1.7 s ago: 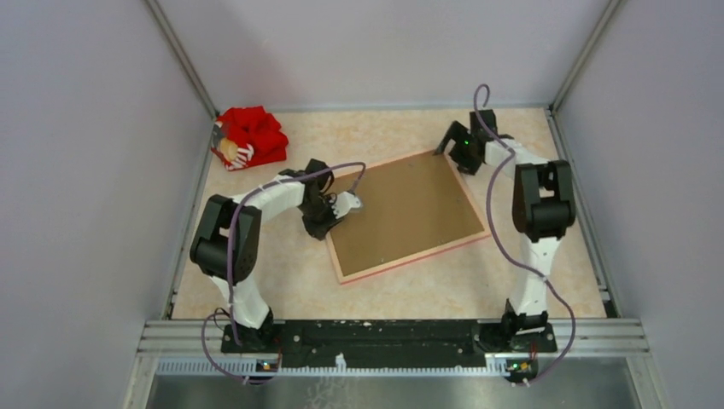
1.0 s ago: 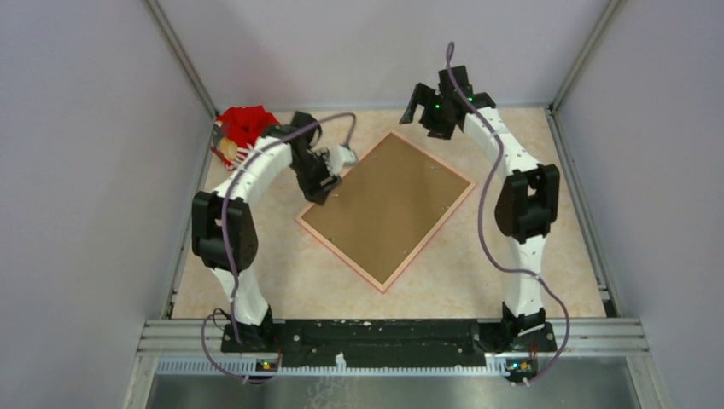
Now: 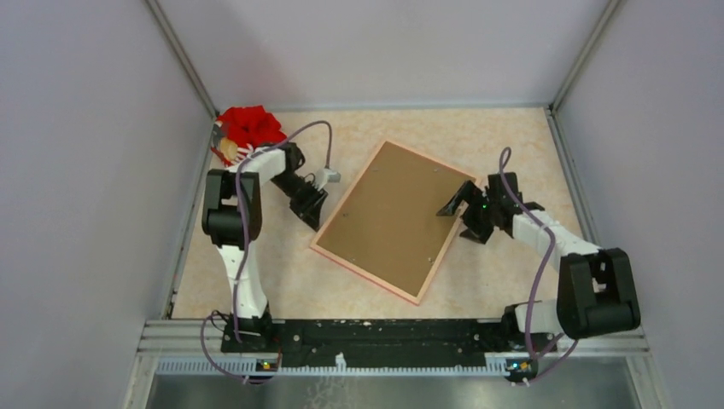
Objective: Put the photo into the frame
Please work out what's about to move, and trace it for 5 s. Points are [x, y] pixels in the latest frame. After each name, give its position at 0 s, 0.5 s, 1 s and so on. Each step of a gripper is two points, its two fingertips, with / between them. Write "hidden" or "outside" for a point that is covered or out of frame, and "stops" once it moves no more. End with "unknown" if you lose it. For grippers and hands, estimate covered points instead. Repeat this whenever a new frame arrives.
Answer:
robot's left gripper: [316, 227]/[319, 230] [321, 217]/[327, 224] [335, 236]/[339, 239] [335, 236]/[338, 238] stops
robot's right gripper: [439, 214]/[461, 233] [446, 191]/[469, 207] [384, 212]/[401, 223] [346, 224]/[362, 235] [344, 221]/[359, 233] [342, 221]/[356, 234] [342, 217]/[357, 230] [342, 214]/[356, 227] stops

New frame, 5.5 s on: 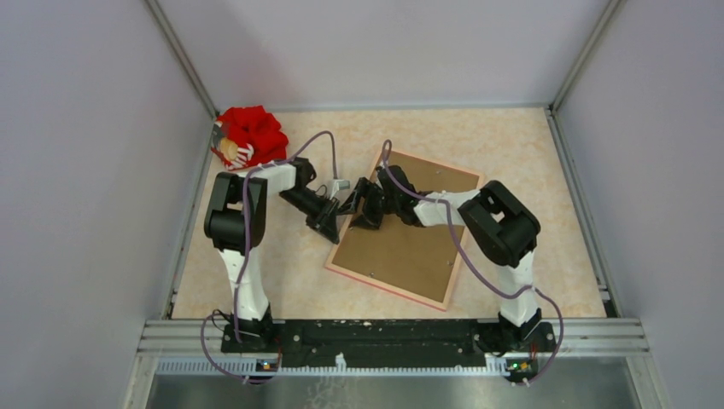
robot's left gripper: [337, 242]/[339, 242] [336, 242]/[338, 242] [336, 242]/[338, 242] [336, 242]/[338, 242] [336, 242]/[338, 243] [336, 242]/[338, 243] [336, 242]/[337, 243] [336, 242]/[338, 243] [350, 261]/[351, 262] [341, 214]/[344, 218] [338, 209]/[342, 209]
robot's right gripper: [336, 214]/[350, 224] [335, 213]/[349, 223] [336, 214]/[352, 222] [335, 214]/[351, 223] [337, 218]/[349, 226] [357, 196]/[371, 206] [458, 169]/[479, 190] [461, 190]/[482, 210] [439, 158]/[460, 176] [428, 150]/[450, 166] [377, 177]/[397, 187]

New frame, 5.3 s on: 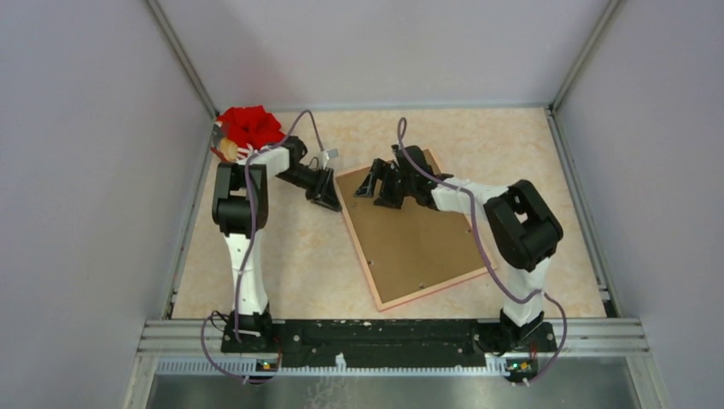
robot's left gripper: [339, 209]/[342, 208] [340, 209]/[342, 209] [340, 209]/[341, 209] [340, 209]/[341, 209] [339, 209]/[341, 209] [339, 209]/[341, 209] [339, 209]/[341, 209] [331, 205]/[335, 205] [321, 163]/[330, 166] [326, 173]/[333, 175] [329, 175]/[334, 177]
robot's right gripper: [356, 194]/[374, 202] [346, 196]/[359, 203] [342, 196]/[354, 203] [338, 195]/[349, 202] [334, 197]/[346, 202] [337, 203]/[346, 206] [335, 199]/[347, 202] [381, 156]/[397, 165] [392, 161]/[406, 171] [390, 157]/[402, 167] [385, 157]/[397, 167]

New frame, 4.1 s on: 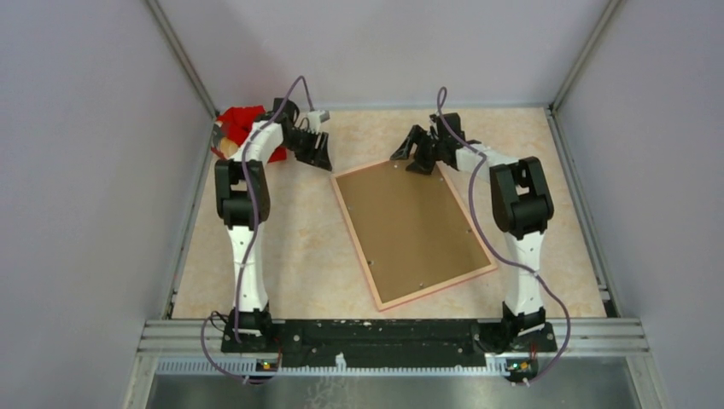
robot's left gripper: [322, 166]/[331, 169] [327, 174]/[333, 175] [329, 175]/[334, 177] [329, 176]/[334, 177] [328, 178]/[334, 180] [328, 179]/[334, 180] [328, 180]/[333, 181] [329, 185]/[334, 186] stops
robot's right gripper: [391, 159]/[406, 169] [389, 157]/[402, 167] [385, 157]/[397, 167] [383, 156]/[394, 167] [383, 155]/[394, 166] [383, 153]/[394, 164] [380, 152]/[391, 163] [375, 155]/[386, 167] [378, 153]/[390, 165] stops

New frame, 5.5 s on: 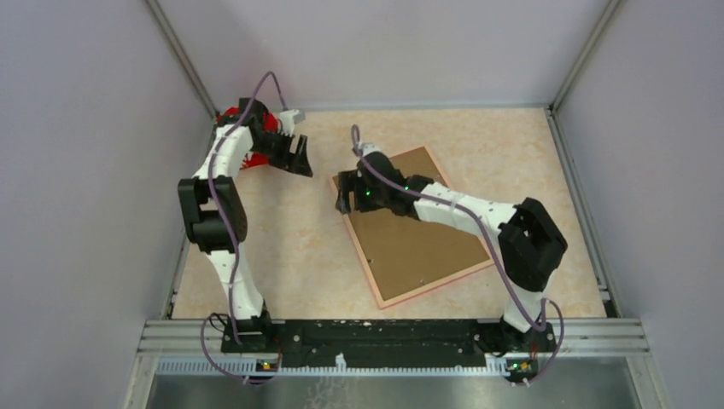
pink picture frame: [408, 220] [408, 220] [408, 220] [398, 217] [385, 209] [378, 210] [381, 203] [383, 195] [377, 187] [372, 184] [388, 163]
robot's left gripper: [297, 169]/[312, 175] [286, 194]/[302, 201] [285, 207]/[301, 217] [291, 198]/[301, 225] [306, 184]/[309, 211] [329, 175]/[326, 186] [337, 167]/[334, 174] [338, 162]/[335, 170] [337, 158]/[335, 166] [338, 150]/[336, 165] [328, 106]/[336, 145]
robot's right gripper: [338, 205]/[361, 202] [350, 243]/[366, 236] [353, 243]/[358, 240] [349, 234]/[350, 233] [342, 211]/[343, 211] [339, 211]/[340, 210] [331, 175]/[357, 164] [361, 217]/[386, 199] [378, 214]/[400, 195] [387, 206]/[392, 200] [395, 163]/[402, 160]

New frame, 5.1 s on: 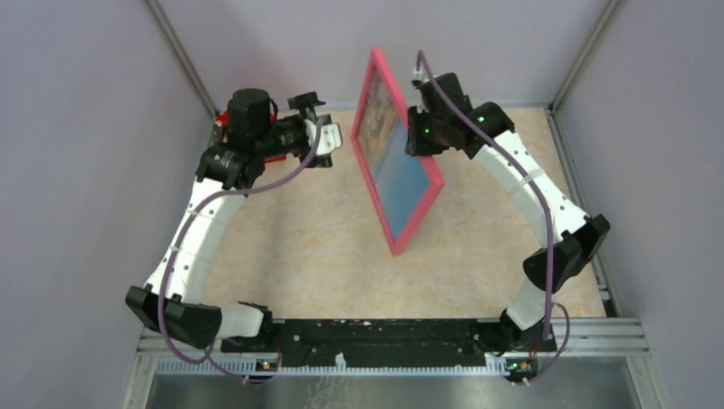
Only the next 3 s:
pink picture frame: [393, 157] [384, 183] [374, 199] [378, 209] stops
robot's left gripper: [324, 105]/[334, 144] [299, 148]/[317, 174] [293, 168]/[313, 189] [289, 174]/[310, 193] [285, 172]/[307, 189] [270, 202]/[294, 205] [271, 198]/[295, 201]
robot's right gripper: [408, 151]/[414, 150] [423, 192]/[428, 194] [414, 216]/[419, 218] [422, 225]/[439, 231] [438, 206]/[466, 216] [511, 195]/[540, 215] [518, 201]/[547, 220]

